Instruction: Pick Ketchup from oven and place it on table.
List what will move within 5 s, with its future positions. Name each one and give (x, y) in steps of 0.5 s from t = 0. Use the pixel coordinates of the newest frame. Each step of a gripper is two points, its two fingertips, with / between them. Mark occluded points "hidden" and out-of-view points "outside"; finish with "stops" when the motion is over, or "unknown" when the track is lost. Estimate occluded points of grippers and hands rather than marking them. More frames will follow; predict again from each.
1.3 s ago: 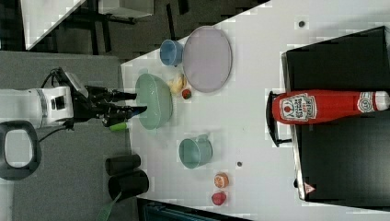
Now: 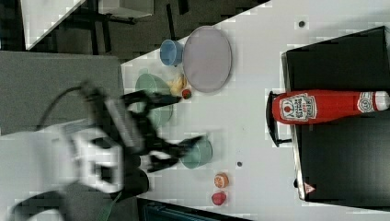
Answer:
red ketchup bottle: (326, 106) (326, 106) (325, 104) (323, 100) (320, 94) (317, 88) (259, 93) (194, 100) (169, 109) (225, 123) (228, 122)
black robot gripper: (181, 99)/(203, 137) (242, 92)/(256, 133) (291, 89)/(298, 130) (299, 94)/(309, 127) (296, 89)/(304, 124) (290, 80)/(295, 121) (240, 90)/(247, 122) (184, 102)/(193, 122) (164, 114)/(174, 126) (218, 124)/(227, 136) (195, 109)/(207, 124)

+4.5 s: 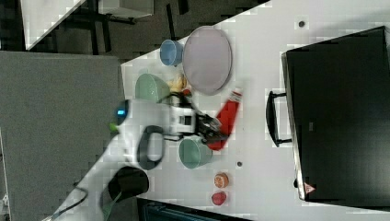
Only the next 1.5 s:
red ketchup bottle: (225, 123) (228, 122) (231, 122) (234, 121)
black robot gripper: (219, 125)/(228, 136) (196, 110)/(208, 124) (174, 96)/(189, 113) (151, 81)/(169, 101)

